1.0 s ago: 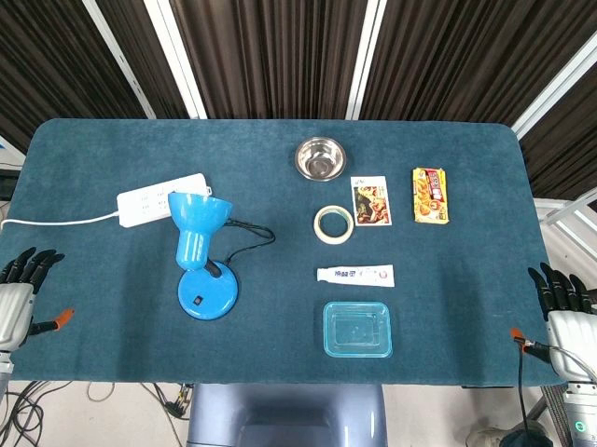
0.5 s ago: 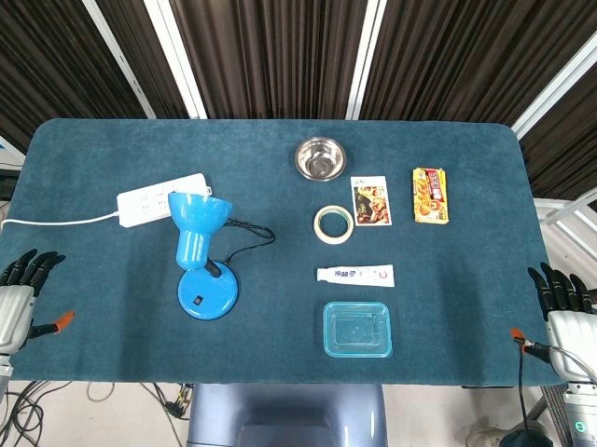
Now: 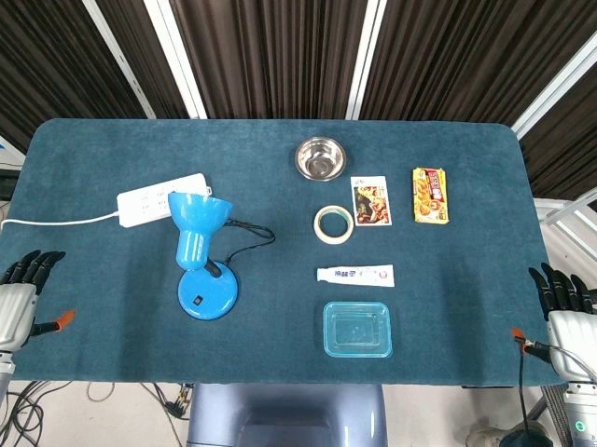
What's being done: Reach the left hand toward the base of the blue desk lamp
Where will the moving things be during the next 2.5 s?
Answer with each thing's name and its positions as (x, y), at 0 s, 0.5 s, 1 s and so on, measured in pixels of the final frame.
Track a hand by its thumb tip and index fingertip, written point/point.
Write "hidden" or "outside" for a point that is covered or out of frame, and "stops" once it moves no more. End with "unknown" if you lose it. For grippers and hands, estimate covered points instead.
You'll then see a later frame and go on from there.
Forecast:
left robot hand: (75, 311)/(65, 253) (113, 306)/(124, 269) (158, 329)/(176, 300) (173, 328)/(197, 301) (177, 327)/(200, 300) (180, 327)/(201, 300)

